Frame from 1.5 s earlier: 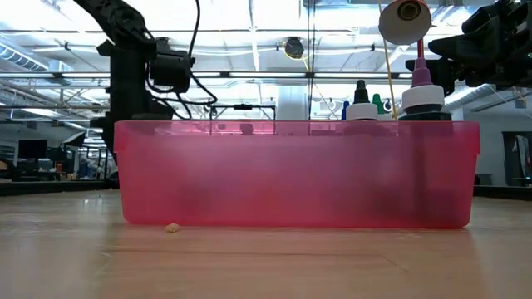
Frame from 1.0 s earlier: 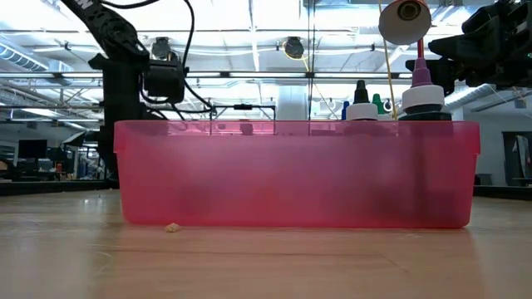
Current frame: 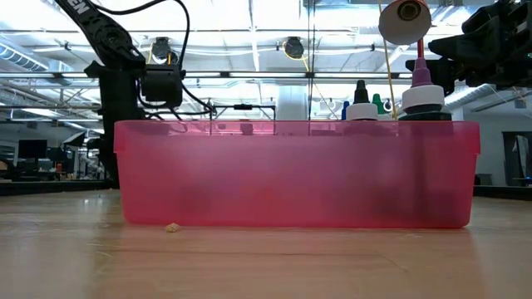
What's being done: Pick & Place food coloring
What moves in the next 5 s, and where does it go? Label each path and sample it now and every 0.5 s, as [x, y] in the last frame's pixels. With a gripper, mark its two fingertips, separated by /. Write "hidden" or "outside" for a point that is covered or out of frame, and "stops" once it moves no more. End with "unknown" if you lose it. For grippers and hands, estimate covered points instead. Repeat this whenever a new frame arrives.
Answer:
robot's left gripper: [127, 192]/[137, 193] [128, 191]/[137, 193] [130, 192]/[133, 193] [138, 169]/[141, 168] [215, 71]/[217, 65] [267, 152]/[270, 151] [259, 197]/[263, 199] [241, 158]/[250, 151] [215, 77]/[226, 71] [199, 138]/[210, 138] [191, 173]/[201, 177]

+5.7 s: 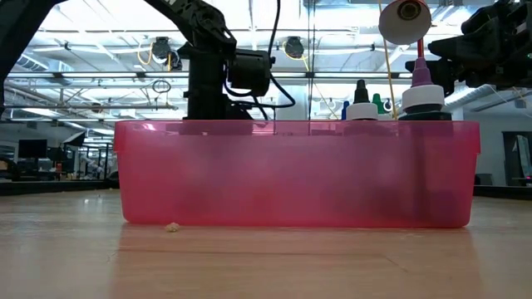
translucent pink plastic bin: [297, 174] [297, 174] [297, 174] [297, 174] [297, 174] [297, 174] [297, 174] [298, 174] [304, 174] [310, 174] [310, 174]
yellow food coloring bottle: hidden hidden hidden hidden [199, 101] [216, 105] hidden hidden hidden hidden hidden
robot's left gripper: [199, 177]/[209, 180] [189, 196]/[199, 200] [196, 197]/[200, 199] [200, 155]/[203, 155] [208, 89]/[212, 85] [233, 131]/[236, 127] [235, 184]/[239, 183] [240, 202]/[245, 201] [252, 184]/[264, 176] [226, 115]/[236, 105] [166, 128]/[177, 129]

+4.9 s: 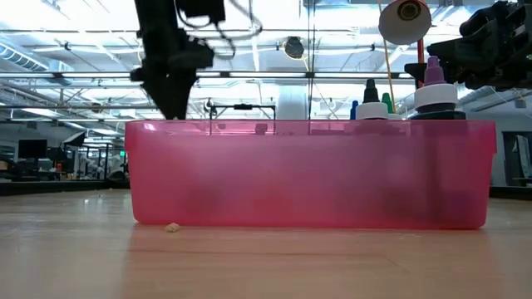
robot's left gripper: [176, 123]/[186, 123] [161, 140]/[174, 140] [141, 179]/[155, 179] [157, 180]/[170, 179] [160, 196]/[173, 197] [154, 198]/[167, 198] [158, 192]/[162, 192] [199, 98]/[201, 94] outside [264, 113]/[265, 113] [243, 160]/[243, 163]

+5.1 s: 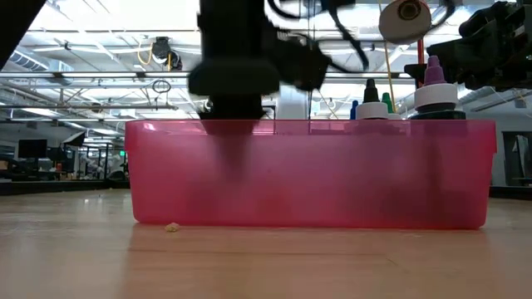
robot's left gripper: [239, 176]/[238, 180] [246, 211]/[247, 214] [243, 203]/[247, 212] [250, 62]/[255, 57] [205, 87]/[215, 84] [172, 158]/[185, 157] [184, 171]/[198, 169] [186, 192]/[199, 192] [183, 192]/[195, 192] [187, 190]/[191, 190] [194, 109]/[194, 105]

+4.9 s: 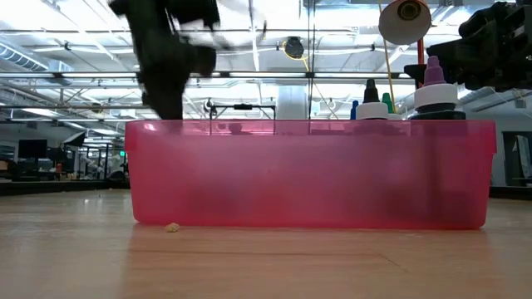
red-orange food coloring bottle: hidden [218, 2] [205, 146] hidden hidden hidden hidden hidden hidden hidden hidden
robot's left gripper: [182, 137]/[184, 135] [234, 2]/outside [228, 161]/[225, 161] [216, 202]/[212, 203] [220, 200]/[215, 202] [223, 170]/[217, 165] [232, 59]/[232, 49] [214, 85]/[222, 80] [204, 128]/[218, 124] [199, 156]/[214, 153] [198, 184]/[213, 184]

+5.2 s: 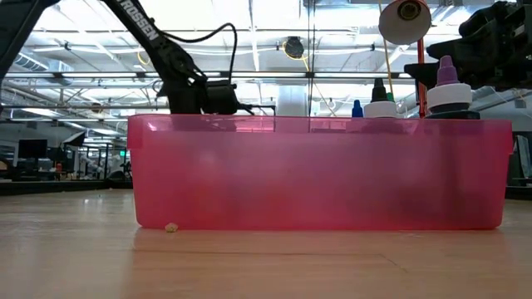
robot's left gripper: [197, 193]/[212, 193] [201, 194]/[216, 194] [201, 194]/[212, 194] [206, 185]/[210, 185] [268, 42]/[270, 37] outside [327, 106]/[330, 106] [334, 181]/[337, 182] [347, 194]/[353, 195] [347, 194]/[354, 196] [351, 120]/[359, 115]

